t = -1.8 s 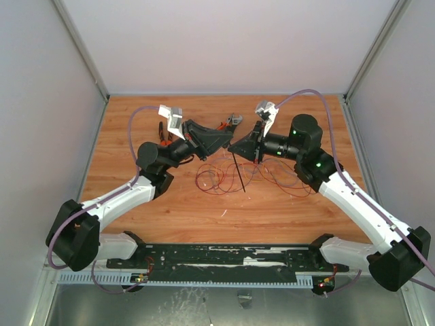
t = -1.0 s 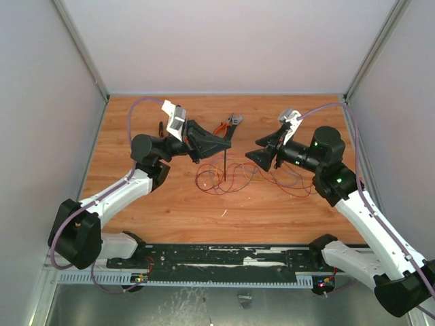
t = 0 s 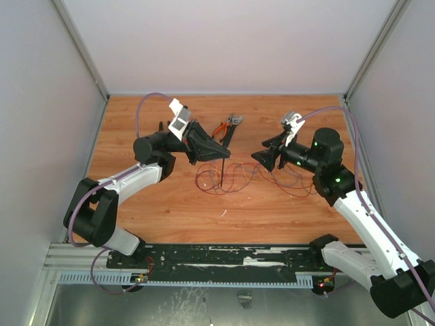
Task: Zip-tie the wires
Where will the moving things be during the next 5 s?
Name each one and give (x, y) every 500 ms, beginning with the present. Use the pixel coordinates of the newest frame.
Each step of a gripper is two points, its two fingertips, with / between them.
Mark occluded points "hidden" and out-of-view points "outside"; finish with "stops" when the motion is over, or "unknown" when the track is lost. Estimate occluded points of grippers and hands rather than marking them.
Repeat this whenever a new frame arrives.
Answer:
black zip tie: (223, 168) (228, 152) (234, 137) (240, 124) (246, 126) (247, 135) (248, 143) (249, 149) (248, 153) (245, 156) (237, 156)
bundle of thin colored wires: (249, 177) (249, 177) (249, 177) (249, 177) (249, 177) (249, 177) (250, 177) (255, 177) (261, 177) (259, 177) (250, 177)
left gripper: (230, 153)/(230, 156) (235, 135)/(235, 138) (240, 117)/(240, 120) (247, 104)/(246, 107) (251, 105)/(250, 108) (252, 113)/(252, 116) (254, 122)/(253, 125) (254, 129)/(254, 132) (254, 134)/(253, 136) (251, 136)/(250, 139) (240, 133)/(239, 136)
right gripper: (251, 156)/(262, 143) (253, 154)/(264, 142) (255, 152)/(267, 141) (258, 151)/(270, 140) (259, 153)/(271, 142) (258, 155)/(271, 144) (256, 163)/(268, 151) (251, 180)/(261, 167) (244, 200)/(252, 184) (229, 193)/(236, 177) (217, 185)/(219, 169)

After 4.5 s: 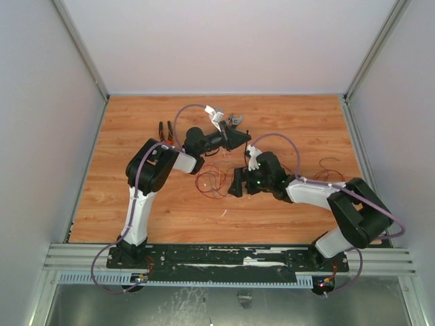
black zip tie: (245, 156) (236, 156) (229, 155) (226, 156) (227, 158) (228, 160) (227, 160) (226, 159) stops
bundle of thin colored wires: (259, 177) (249, 177) (241, 176) (242, 175) (248, 176) (249, 176) (249, 176) (248, 175) (242, 175) (245, 174) (249, 174)
left gripper: (251, 137)/(250, 139) (239, 133)/(239, 136) (230, 131)/(229, 134) (228, 132)/(227, 136) (231, 135)/(230, 137) (232, 136)/(232, 138) (232, 136)/(231, 138) (230, 135)/(230, 138) (225, 132)/(224, 135) (224, 132)/(223, 134) (228, 134)/(227, 137)
right gripper: (228, 192)/(235, 177) (217, 185)/(219, 169) (207, 180)/(206, 163) (208, 185)/(207, 168) (221, 192)/(220, 176) (230, 184)/(236, 169) (227, 187)/(233, 171) (215, 197)/(215, 179) (192, 197)/(190, 179) (195, 195)/(194, 179) (217, 195)/(218, 178)

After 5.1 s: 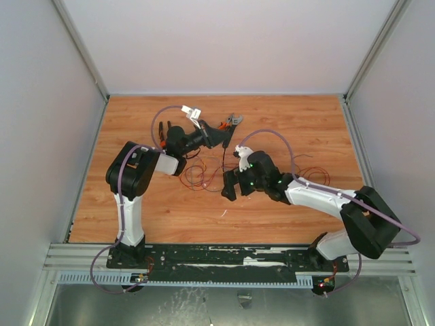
right gripper: (223, 195)/(225, 177) (215, 193)/(217, 175) (206, 190)/(205, 171) (201, 189)/(197, 171) (205, 195)/(202, 177) (210, 199)/(207, 182) (228, 190)/(220, 174) (239, 190)/(239, 175) (235, 183)/(237, 168) (228, 177)/(233, 164) (226, 171)/(231, 159)

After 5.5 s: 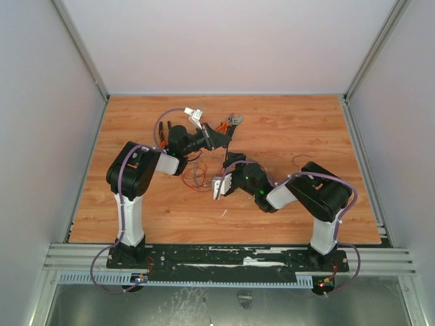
right gripper: (224, 166)/(229, 153) (222, 170)/(226, 157) (220, 174)/(224, 160) (222, 171)/(228, 156) (221, 170)/(227, 155) (218, 173)/(223, 156) (217, 180)/(221, 166) (218, 184)/(220, 177) (218, 182)/(220, 177) (219, 178)/(220, 175) (222, 177)/(222, 174)

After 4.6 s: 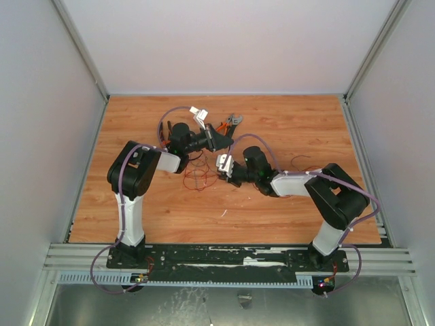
black zip tie: (228, 164) (228, 163) (229, 162) (228, 165) (226, 169) (225, 170) (225, 170) (225, 170) stops
left gripper: (234, 141)/(233, 143) (233, 141)/(232, 144) (232, 142)/(231, 145) (231, 143)/(231, 145) (231, 143)/(230, 145) (230, 143)/(230, 145) (230, 143)/(229, 145) (230, 143)/(229, 145) (229, 143)/(229, 145) (228, 143)/(227, 146) (225, 145)/(224, 148)
right gripper: (219, 178)/(220, 175) (222, 177)/(223, 174) (226, 175)/(226, 172) (226, 177)/(226, 173) (224, 180)/(225, 176) (224, 184)/(224, 179) (224, 188)/(223, 182) (224, 193)/(222, 185) (223, 195)/(221, 186) (221, 191)/(219, 182) (220, 184)/(217, 176)

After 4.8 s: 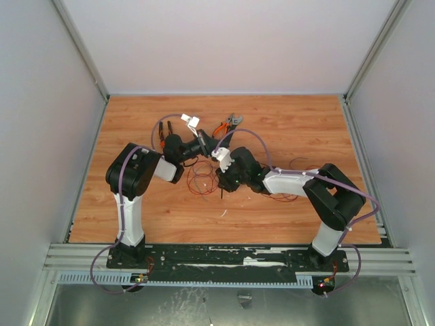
right gripper: (220, 187)/(217, 179) (219, 180)/(215, 173) (217, 175)/(213, 168) (220, 186)/(214, 178) (225, 196)/(217, 187) (229, 194)/(222, 185) (229, 189)/(231, 177) (228, 182)/(235, 168) (226, 178)/(233, 163) (224, 180)/(230, 164) (219, 184)/(226, 166)

